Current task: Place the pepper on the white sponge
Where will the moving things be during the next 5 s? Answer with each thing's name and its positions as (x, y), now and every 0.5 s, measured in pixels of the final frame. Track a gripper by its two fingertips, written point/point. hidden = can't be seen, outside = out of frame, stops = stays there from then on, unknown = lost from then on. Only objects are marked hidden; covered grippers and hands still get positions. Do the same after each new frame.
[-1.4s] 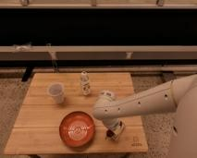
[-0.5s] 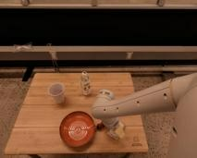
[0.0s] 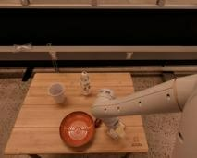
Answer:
dark red pepper: (100, 120) (100, 120) (100, 120) (99, 120) (100, 120) (100, 119) (100, 119) (99, 119) (100, 119) (103, 117) (109, 118)
robot's right gripper: (122, 136)/(105, 121) (121, 136)/(105, 121) (121, 136)/(105, 121) (119, 129)/(103, 115) (116, 126)/(99, 112) (113, 121)/(97, 109) (111, 118)/(94, 108) (105, 117)/(96, 112) (102, 115)/(101, 114) (107, 112)/(106, 112) (113, 112)/(112, 111)

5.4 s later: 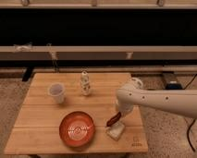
dark red pepper: (114, 119) (116, 123) (116, 126) (116, 128) (116, 129) (118, 130) (119, 131) (118, 131) (118, 131) stops
white sponge: (116, 130) (116, 130) (116, 130) (116, 130) (116, 130) (112, 127) (107, 123) stops
robot's right gripper: (119, 115)/(118, 114) (121, 118)/(120, 117) (122, 121)/(121, 120) (124, 126)/(117, 121) (129, 129)/(111, 119) (130, 129)/(111, 118) (130, 128)/(111, 117) (130, 127)/(112, 116) (130, 128)/(111, 116) (131, 135)/(111, 124) (129, 140)/(109, 130)

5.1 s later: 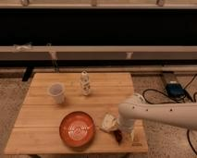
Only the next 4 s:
dark red pepper: (117, 132) (116, 132) (119, 131) (120, 127) (111, 123) (107, 124) (107, 124) (107, 126) (107, 127)
robot's right gripper: (129, 140)/(109, 130) (123, 137)/(115, 134) (120, 135)/(119, 135) (120, 129)/(118, 128) (111, 124)/(109, 124) (110, 126)/(102, 122) (115, 129)/(96, 120) (117, 130)/(97, 120) (118, 129)/(99, 119)

